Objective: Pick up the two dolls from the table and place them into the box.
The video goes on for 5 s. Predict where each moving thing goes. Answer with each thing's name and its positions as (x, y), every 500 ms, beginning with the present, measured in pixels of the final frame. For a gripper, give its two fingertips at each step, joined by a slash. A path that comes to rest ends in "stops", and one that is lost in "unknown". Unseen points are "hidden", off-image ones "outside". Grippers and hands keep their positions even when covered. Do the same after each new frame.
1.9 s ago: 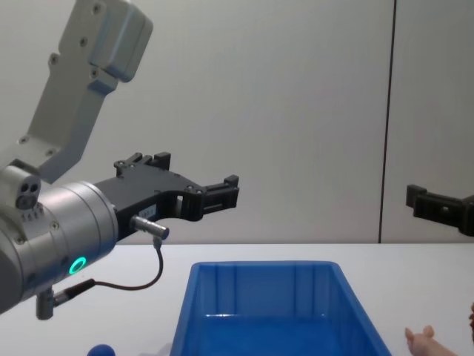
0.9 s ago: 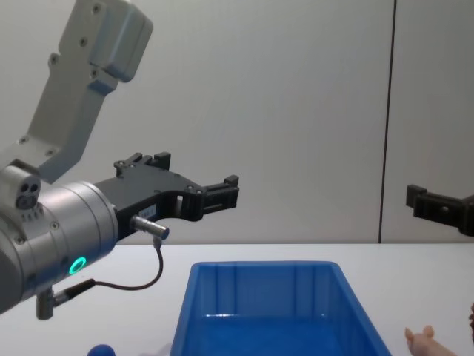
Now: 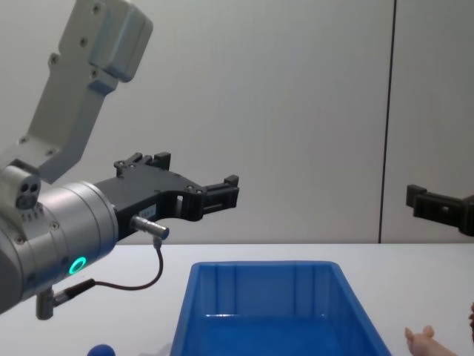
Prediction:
brown toy lion: (472, 323) (472, 323) (472, 323) (472, 323) (472, 323) (472, 323) hidden (470, 260) (449, 239) (383, 225) (318, 298)
right gripper: (413, 196)/(473, 178) (428, 217)/(473, 199) (443, 258)/(473, 238) (458, 299)/(473, 278) (470, 332)/(473, 309) outside outside outside (421, 250)/(444, 242) (368, 249)/(392, 241) (283, 265)/(322, 253)

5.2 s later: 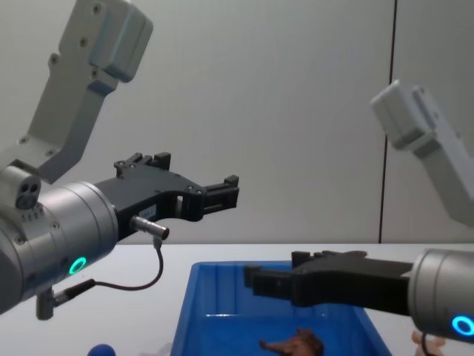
pink toy pig: (429, 348) (429, 348) (429, 348) (429, 348) (429, 348) (429, 348) (429, 348) (428, 348) (425, 347) (418, 345) (410, 343)
right gripper: (250, 277)/(298, 261) (260, 282)/(322, 265) (318, 270)/(387, 251) (384, 286)/(460, 266) (420, 323)/(473, 300) outside outside outside outside outside (395, 355)/(433, 351)

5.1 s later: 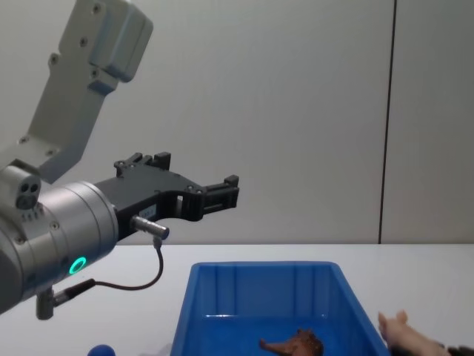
brown toy lion: (298, 346) (298, 346) (290, 347) (260, 347) stops
pink toy pig: (409, 343) (390, 266) (357, 218) hidden hidden hidden hidden hidden hidden hidden hidden
left gripper: (164, 162)/(233, 186) (164, 162)/(233, 186) (164, 162)/(233, 186) (164, 162)/(233, 186) (164, 162)/(233, 186) (164, 162)/(233, 186) (145, 173)/(214, 196) (121, 193)/(191, 215) (97, 240)/(167, 260) (73, 287)/(143, 305) (72, 328)/(129, 342)
right gripper: (395, 355)/(433, 351) (374, 270)/(407, 264) (328, 229)/(366, 223) (281, 253)/(345, 244) (322, 256)/(394, 248) (386, 262)/(460, 257) (416, 266)/(473, 261) (431, 268)/(473, 263) (433, 268)/(473, 264) stops

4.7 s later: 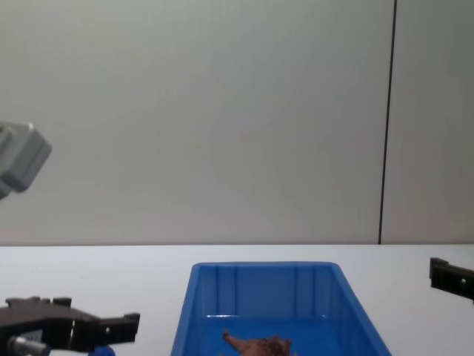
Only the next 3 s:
rounded blue toy: (101, 352) (101, 352) (98, 350) (105, 333) (144, 261) (201, 221) (295, 318)
left gripper: (64, 306)/(133, 323) (77, 342)/(127, 355) (87, 350)/(115, 355) (94, 315)/(118, 320) (132, 244)/(154, 248) (188, 200)/(214, 206) (233, 182)/(273, 195)

